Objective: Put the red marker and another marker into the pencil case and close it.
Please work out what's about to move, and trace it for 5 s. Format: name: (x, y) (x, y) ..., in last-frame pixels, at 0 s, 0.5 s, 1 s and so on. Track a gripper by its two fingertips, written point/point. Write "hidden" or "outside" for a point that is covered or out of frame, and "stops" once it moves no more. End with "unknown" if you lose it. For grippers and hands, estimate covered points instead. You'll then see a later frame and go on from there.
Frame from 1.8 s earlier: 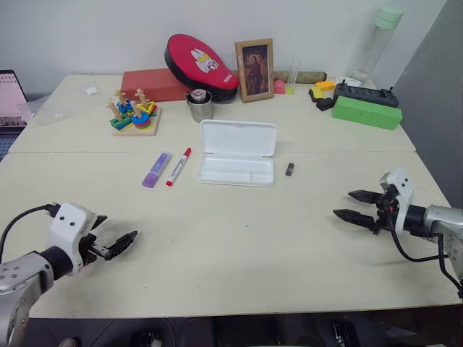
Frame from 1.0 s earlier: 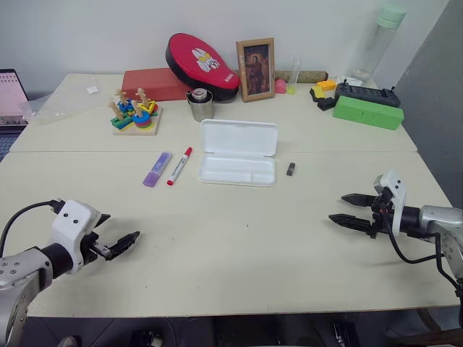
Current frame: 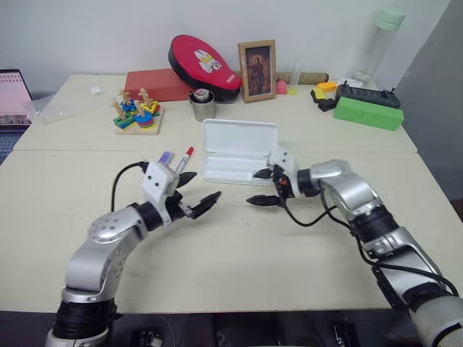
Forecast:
translucent white pencil case: (238, 153) (236, 157) (234, 161) (232, 175) (230, 184) (229, 192) (232, 193) stops
red and white marker: (179, 166) (179, 166) (179, 166) (179, 166) (179, 166) (179, 166) (179, 166) (179, 166) (179, 166) (181, 165) (208, 182)
left gripper: (221, 192)/(198, 173) (223, 189)/(199, 170) (226, 186)/(201, 168) (219, 187)/(194, 169) (199, 179)/(171, 164) (178, 168)/(147, 157) (187, 174)/(155, 164) (195, 181)/(163, 172) (187, 176)/(168, 172) (182, 173)/(172, 171) (200, 188)/(195, 183)
right gripper: (246, 200)/(253, 175) (246, 199)/(251, 182) (245, 199)/(249, 188) (246, 208)/(248, 200) (245, 208)/(246, 189) (242, 192)/(246, 162) (241, 171)/(250, 140) (240, 150)/(254, 119) (239, 148)/(252, 115) (238, 146)/(252, 114) (264, 153)/(276, 119)

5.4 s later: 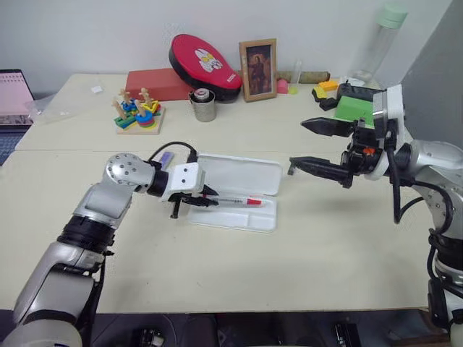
purple highlighter: (157, 170) (157, 170) (157, 170) (159, 169) (162, 168) (162, 145) (217, 190) (224, 210) (218, 215) stops
left gripper: (218, 203)/(218, 194) (216, 171)/(205, 158) (200, 111)/(170, 93) (167, 141)/(140, 134) (172, 175)/(152, 170) (170, 152)/(154, 148) (213, 199)/(208, 185) (217, 217)/(217, 203) (223, 216)/(223, 194) (247, 182)/(237, 153) (256, 140)/(233, 120)
right gripper: (289, 160)/(300, 124) (284, 161)/(297, 124) (275, 153)/(288, 115) (250, 143)/(264, 104) (232, 142)/(246, 101) (242, 142)/(256, 103) (268, 157)/(281, 121) (274, 163)/(288, 127) (277, 162)/(294, 131) (280, 161)/(299, 141) (280, 172)/(296, 155)

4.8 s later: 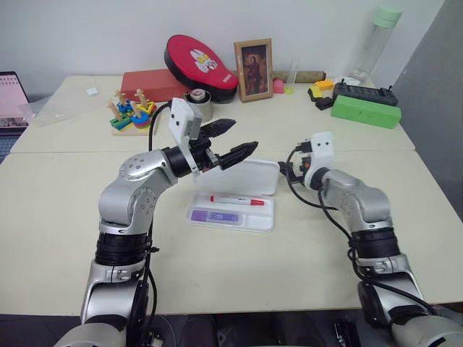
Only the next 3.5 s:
translucent white pencil case: (234, 193) (234, 193) (234, 193) (234, 193) (234, 193) (234, 195) (233, 202) (232, 210)
small dark eraser: (290, 169) (291, 169) (288, 155) (274, 147) (258, 216) (263, 220) stops
left gripper: (258, 142)/(236, 121) (255, 138)/(231, 118) (250, 156)/(231, 132) (239, 195)/(229, 163) (233, 205)/(226, 171) (231, 204)/(223, 170) (212, 184)/(197, 156) (193, 164)/(170, 142)
right gripper: (278, 163)/(297, 147) (284, 174)/(296, 161) (284, 158)/(289, 152) (270, 151)/(273, 144) (253, 221)/(255, 211) (253, 225)/(257, 204) (248, 207)/(251, 194) (242, 188)/(245, 184)

